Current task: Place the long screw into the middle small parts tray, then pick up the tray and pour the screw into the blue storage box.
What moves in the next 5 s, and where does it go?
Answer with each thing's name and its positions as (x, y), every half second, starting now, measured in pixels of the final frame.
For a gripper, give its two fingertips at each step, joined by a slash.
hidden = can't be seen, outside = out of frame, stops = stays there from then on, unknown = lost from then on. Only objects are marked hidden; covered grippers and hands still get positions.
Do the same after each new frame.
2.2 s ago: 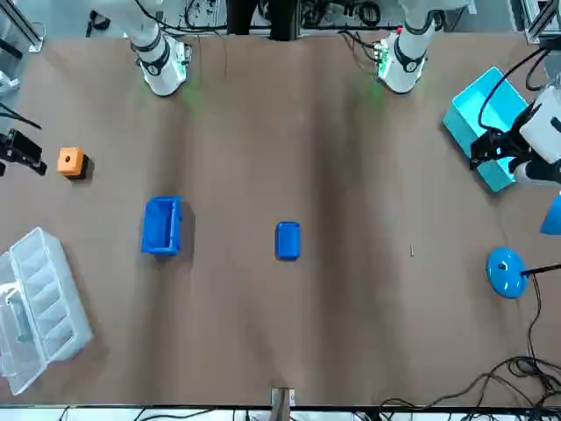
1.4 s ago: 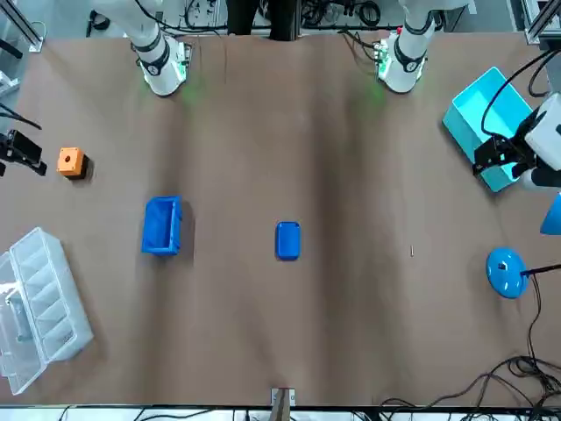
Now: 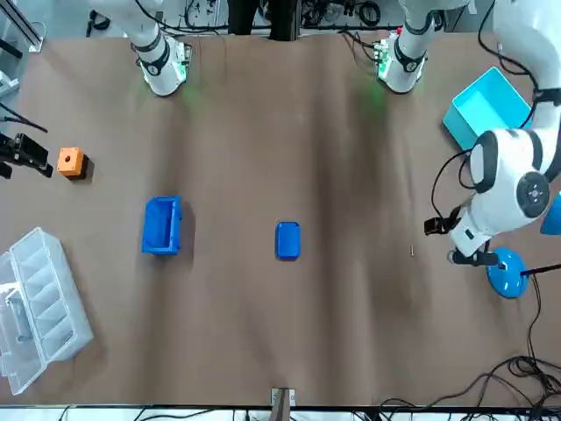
long metal screw: (412, 251) (412, 251) (412, 251) (412, 251) (412, 251) (412, 251) (412, 251) (412, 252) (412, 255) (382, 248) (345, 239)
right gripper: (426, 235)/(425, 227) (418, 245)/(417, 237) (413, 251)/(411, 244) (409, 250)/(407, 243) (409, 252)/(405, 246) (411, 253)/(407, 248) (412, 253)/(410, 249) (412, 254)/(411, 251) (413, 256)/(411, 253) (383, 250)/(381, 246) (345, 241)/(343, 238)

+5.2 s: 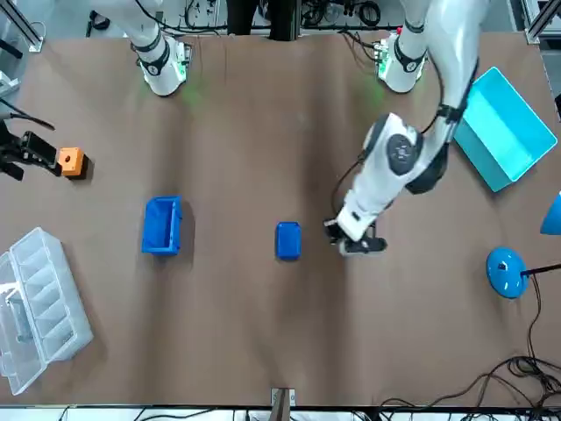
long metal screw: (330, 236) hidden hidden hidden (287, 245) stops
left gripper: (59, 176)/(61, 168) (66, 180)/(68, 171) (73, 183)/(75, 175) (78, 191)/(80, 182) (97, 187)/(99, 178) (137, 192)/(139, 183) (194, 208)/(195, 200) (233, 218)/(234, 208) (267, 223)/(268, 212) (280, 230)/(281, 221) (283, 231)/(284, 222)
right gripper: (330, 238)/(328, 234) (309, 243)/(307, 239) (288, 248)/(286, 245) (286, 246)/(284, 242) (284, 248)/(280, 243) (305, 243)/(302, 235) (362, 237)/(360, 228) (418, 217)/(416, 207) (446, 191)/(445, 182) (459, 175)/(459, 166) (467, 168)/(467, 160)

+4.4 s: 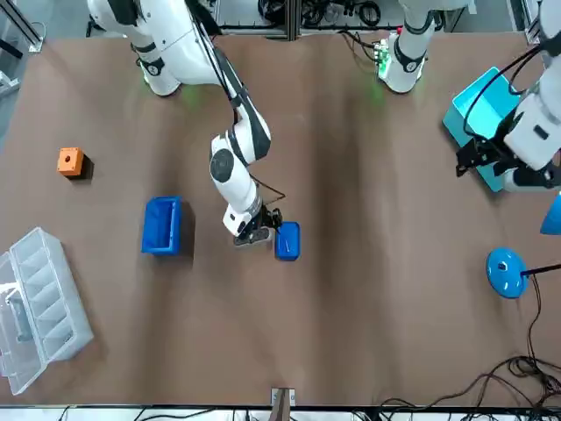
long metal screw: (287, 245) (287, 245) (287, 245) (287, 245) (287, 245) (288, 245) (293, 244) (295, 246) (290, 255) (277, 262) (239, 263)
small blue parts tray: (288, 240) (288, 240) (288, 240) (288, 240) (288, 240) (288, 240) (291, 239) (293, 242) (288, 250) (275, 257) (236, 258)
left gripper: (280, 230)/(280, 220) (283, 231)/(283, 222) (285, 232)/(286, 224) (286, 231)/(287, 225) (286, 231)/(287, 225) (287, 231)/(288, 226) (287, 230)/(288, 226) (288, 232)/(288, 228) (282, 238)/(282, 235) (268, 245)/(267, 242) (227, 248)/(226, 245)
right gripper: (458, 176)/(458, 168) (466, 169)/(466, 161) (472, 164)/(472, 156) (474, 161)/(474, 153) (472, 160)/(472, 153) (472, 161)/(472, 153) (471, 165)/(471, 157) stops

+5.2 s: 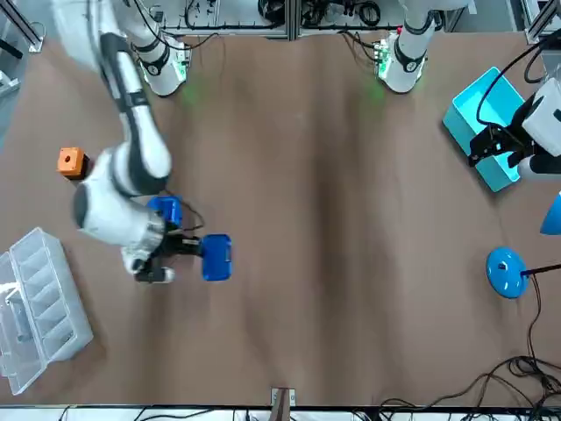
long metal screw: (219, 262) (171, 253) (164, 233) (151, 226) (152, 225) (152, 225) (153, 228) (152, 231) hidden hidden hidden
small blue parts tray: (216, 257) (165, 246) (153, 225) (139, 219) (139, 220) (140, 221) (144, 223) (147, 225) (146, 225) (144, 225) (152, 225)
left gripper: (205, 248)/(204, 245) (153, 241)/(153, 238) (139, 225)/(138, 222) (128, 219)/(125, 218) (131, 216)/(129, 216) (134, 214)/(132, 214) (140, 214)/(137, 214) (143, 215)/(140, 215) (142, 215)/(140, 215) (141, 214)/(139, 214) (148, 215)/(145, 215)

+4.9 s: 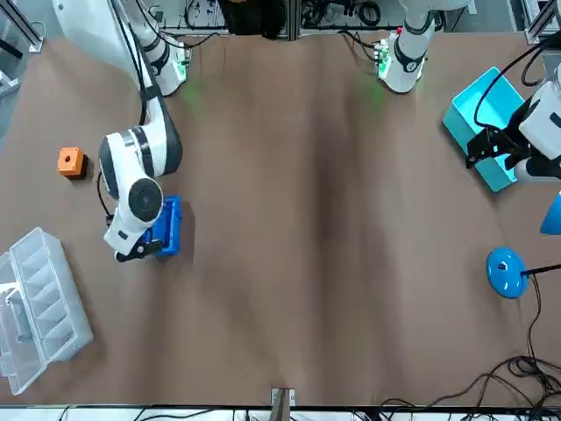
small blue parts tray: (146, 225) (179, 229) (224, 233) (278, 236) (306, 240) (310, 244) (306, 248) stops
left gripper: (142, 214)/(139, 214) (172, 219)/(170, 217) (215, 225)/(213, 221) (270, 229)/(269, 225) (299, 231)/(298, 227) (303, 234)/(302, 231) (299, 237)/(298, 234) (296, 238)/(295, 233) (287, 250)/(287, 238) (212, 250)/(211, 238) (127, 228)/(126, 215)

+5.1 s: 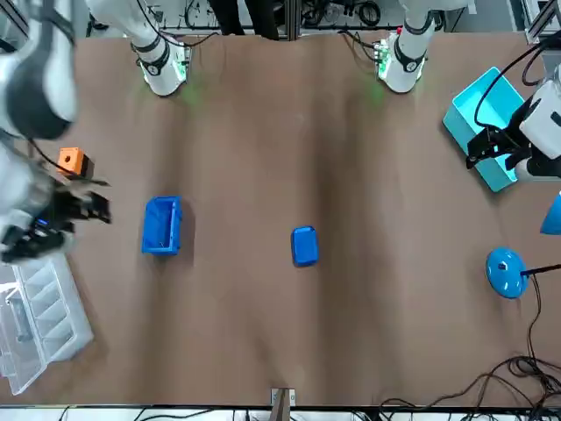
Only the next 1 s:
left gripper: (110, 222)/(108, 209) (66, 185)/(67, 176) (56, 183)/(58, 174)

